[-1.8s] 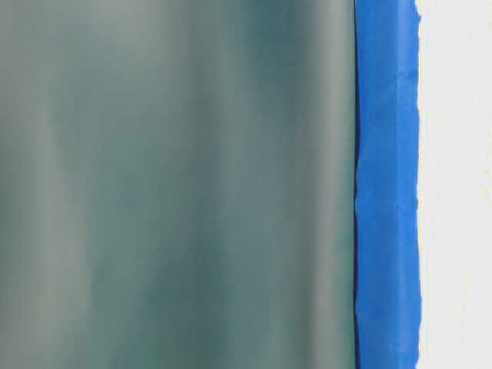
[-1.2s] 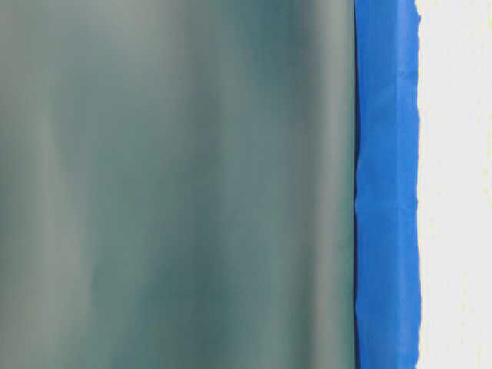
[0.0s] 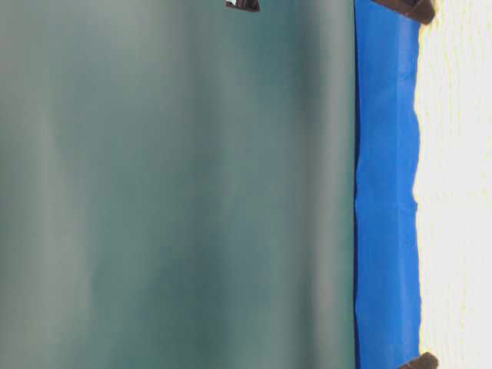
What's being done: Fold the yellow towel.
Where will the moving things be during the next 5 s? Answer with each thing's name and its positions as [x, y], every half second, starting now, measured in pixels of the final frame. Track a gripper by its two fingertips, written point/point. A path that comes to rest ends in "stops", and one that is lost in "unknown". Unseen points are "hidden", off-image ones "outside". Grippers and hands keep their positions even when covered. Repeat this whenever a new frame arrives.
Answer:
yellow checked towel: [459, 188] [457, 188] [451, 188] [445, 188] [446, 186] [479, 182] [488, 184] stops
left gripper: [437, 361]/[433, 357] [428, 361]/[425, 357] [400, 357]/[397, 354] [398, 363]/[395, 359] outside outside outside outside outside outside outside
right gripper: [434, 16]/[428, 22] [423, 25]/[418, 31] [398, 23]/[393, 29] [395, 20]/[390, 26] [407, 0]/[402, 0] outside outside outside outside outside outside

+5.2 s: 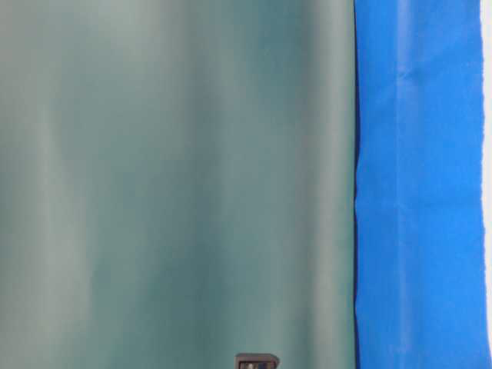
yellow checked towel: [488, 181] [478, 181] [442, 184] [411, 201] [406, 197] [400, 136] [391, 85] [414, 109] [440, 159] [446, 180] [447, 201]
left gripper: outside outside outside outside [309, 264]/[300, 255] [310, 112]/[299, 106] [319, 31]/[306, 29] [367, 65]/[354, 60] [430, 157]/[420, 147] [478, 229]/[474, 221] [466, 310]/[454, 288]
right gripper: outside outside outside [325, 35]/[319, 41] [298, 103]/[292, 109] [281, 129]/[275, 135] [281, 129]/[275, 135] [292, 154]/[287, 159] [316, 183]/[310, 188] [346, 197]/[339, 202] [338, 194]/[332, 199]

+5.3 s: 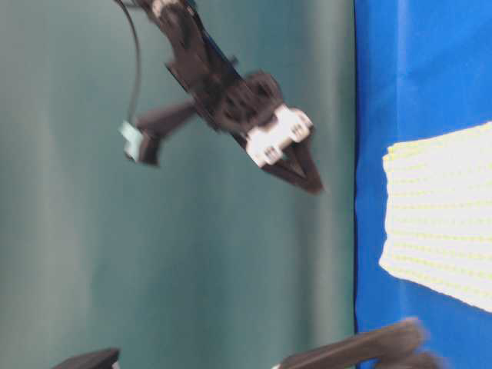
yellow checked towel: [446, 214] [446, 214] [446, 214] [446, 214] [446, 214] [441, 212] [434, 209] [427, 206] [425, 206] [446, 206] [470, 206]
left gripper: [444, 361]/[423, 326] [411, 325]/[395, 302] [378, 288]/[368, 278] [380, 260]/[372, 258] [400, 250]/[395, 248] [390, 238]/[386, 235] [374, 233]/[369, 230] [359, 234]/[355, 231] [367, 247]/[361, 243] [431, 268]/[424, 262] [481, 299]/[476, 292]
right gripper: [324, 188]/[317, 192] [337, 172]/[330, 177] [351, 157]/[343, 161] [380, 153]/[373, 158] [402, 160]/[396, 165] [398, 159]/[392, 164] [381, 154]/[376, 159] [360, 149]/[354, 153] [356, 144]/[350, 149] [403, 136]/[395, 142] [463, 120]/[452, 130]

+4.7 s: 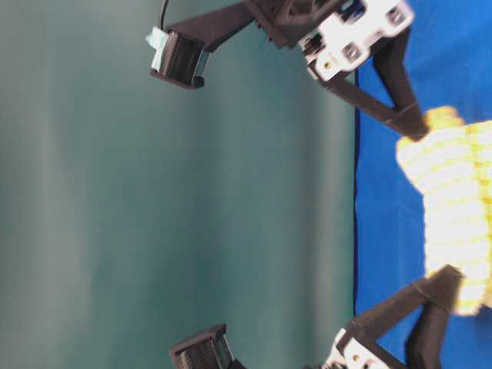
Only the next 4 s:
yellow checked towel: [458, 206] [477, 206] [477, 210] stops
left gripper: [462, 274]/[454, 268] [490, 314]/[490, 307] [490, 326]/[490, 318] [490, 327]/[490, 318] [467, 362]/[445, 335] outside outside outside outside
right gripper: [427, 131]/[418, 139] [484, 113]/[473, 124] [490, 104]/[489, 117] [490, 98]/[490, 115] [436, 60]/[400, 92] outside outside outside outside

